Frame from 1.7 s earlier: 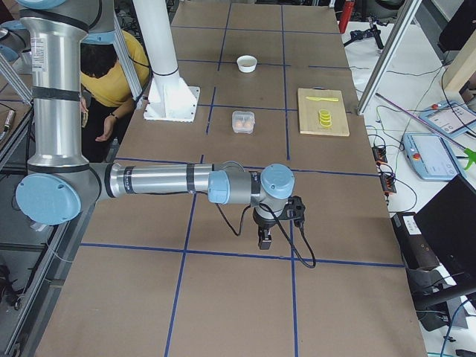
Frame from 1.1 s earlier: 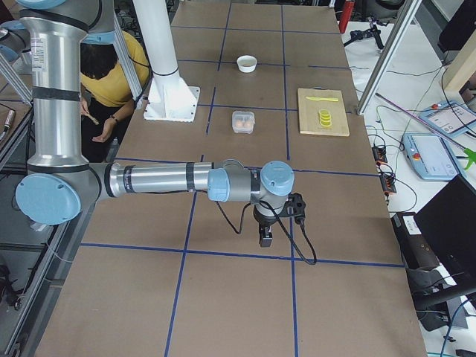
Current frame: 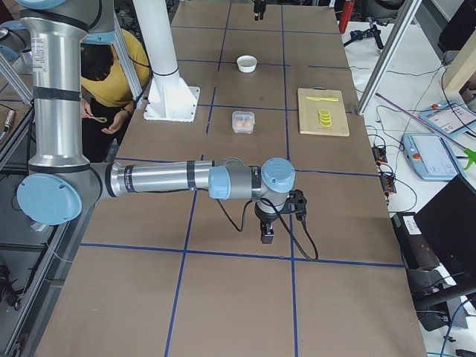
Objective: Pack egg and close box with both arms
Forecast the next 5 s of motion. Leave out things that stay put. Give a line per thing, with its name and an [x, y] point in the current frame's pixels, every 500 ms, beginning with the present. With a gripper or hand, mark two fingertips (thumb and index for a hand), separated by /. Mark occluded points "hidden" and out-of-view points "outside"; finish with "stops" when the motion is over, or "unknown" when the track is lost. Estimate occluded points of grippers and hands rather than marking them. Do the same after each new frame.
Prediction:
hand on the right: [108, 128]/[101, 130] [104, 129]/[97, 131] [101, 130]/[93, 132] [98, 131]/[89, 133] [96, 129]/[87, 131] [94, 127]/[86, 129] [93, 125]/[85, 127] [92, 123]/[84, 124] [92, 121]/[85, 124] [92, 120]/[86, 125] [95, 120]/[91, 126]
robot's left gripper: [259, 18]/[255, 19] [246, 36]/[241, 36] [240, 47]/[237, 48] [241, 56]/[240, 57] [241, 59]/[239, 61] [242, 61]/[241, 63] [243, 63]/[242, 65] [243, 64]/[242, 66] [243, 65]/[242, 66] [244, 63]/[243, 64] [245, 58]/[245, 59]

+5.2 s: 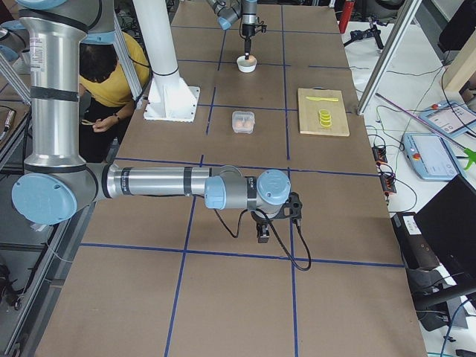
brown egg: [251, 60] [250, 71] [249, 82] [246, 91] [241, 99] [241, 103] [243, 105] [244, 109] [246, 113] [247, 117] [247, 118]
hand on the left: outside outside [89, 125]/[86, 129] [89, 117]/[86, 121] [89, 106]/[86, 110] [94, 108]/[91, 112] [101, 112]/[97, 117] [105, 115]/[101, 120] [102, 116]/[98, 122] stops
hand on the right: [97, 120]/[93, 126] [94, 120]/[91, 127] [92, 120]/[90, 127] [91, 116]/[90, 126] [91, 111]/[92, 124] [95, 113]/[94, 124] [99, 116]/[96, 125] [101, 119]/[97, 126] [100, 119]/[96, 126] stops
robot's left gripper: [246, 58]/[245, 58] [249, 60]/[248, 60] [248, 78]/[247, 79] [242, 91]/[239, 93] [240, 99]/[235, 101] [243, 101]/[238, 104] [243, 104]/[238, 108] [243, 106]/[238, 110] [243, 107]/[238, 111] [243, 108]/[238, 112] [245, 104]/[235, 112]

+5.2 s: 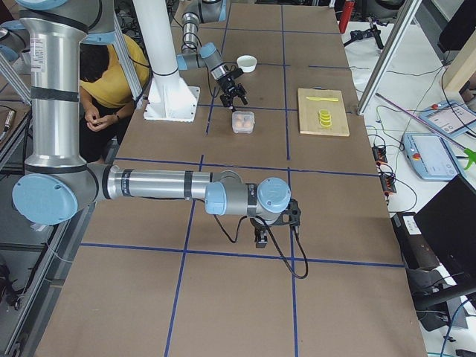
robot's left gripper: [245, 103]/[234, 111] [254, 94]/[245, 102] [270, 83]/[262, 91] [278, 69]/[272, 76] [281, 48]/[276, 53] [287, 29]/[280, 36] [286, 23]/[280, 31] [286, 18]/[280, 26] [284, 4]/[277, 12] outside outside
robot's right gripper: [256, 215]/[257, 240] [257, 213]/[259, 238] [261, 202]/[264, 227] [264, 182]/[265, 204] [258, 158]/[258, 177] [246, 139]/[245, 157] [241, 121]/[239, 138] [243, 100]/[240, 116] [253, 104]/[249, 121] [260, 134]/[259, 153] [258, 177]/[260, 199]

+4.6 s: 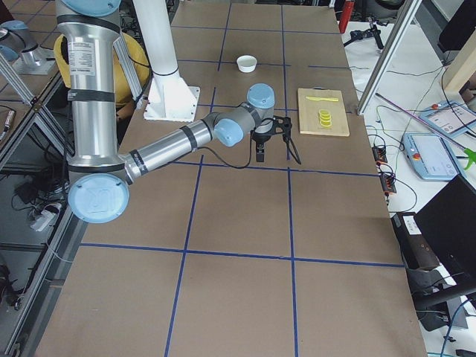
hand on the left: outside outside [97, 118]/[94, 123] [99, 116]/[96, 121] [101, 114]/[98, 119] [100, 114]/[97, 119] [100, 115]/[97, 120] [101, 120]/[98, 126] [101, 126]/[98, 133] [102, 130]/[99, 141] [99, 130]/[96, 139]
hand on the right: outside outside [101, 115]/[97, 122] [102, 115]/[97, 122] [102, 117]/[97, 123] [102, 117]/[97, 123] [102, 119]/[97, 125] [102, 123]/[98, 131] [103, 127]/[100, 137] [104, 130]/[102, 141] [102, 129]/[99, 137]
robot's right gripper: [261, 142]/[260, 161] [257, 183]/[259, 205] [253, 194]/[254, 219] [251, 196]/[252, 221] [250, 199]/[251, 224] [256, 200]/[257, 225] [253, 206]/[253, 230] [250, 210]/[249, 234] [250, 208]/[249, 233] stops

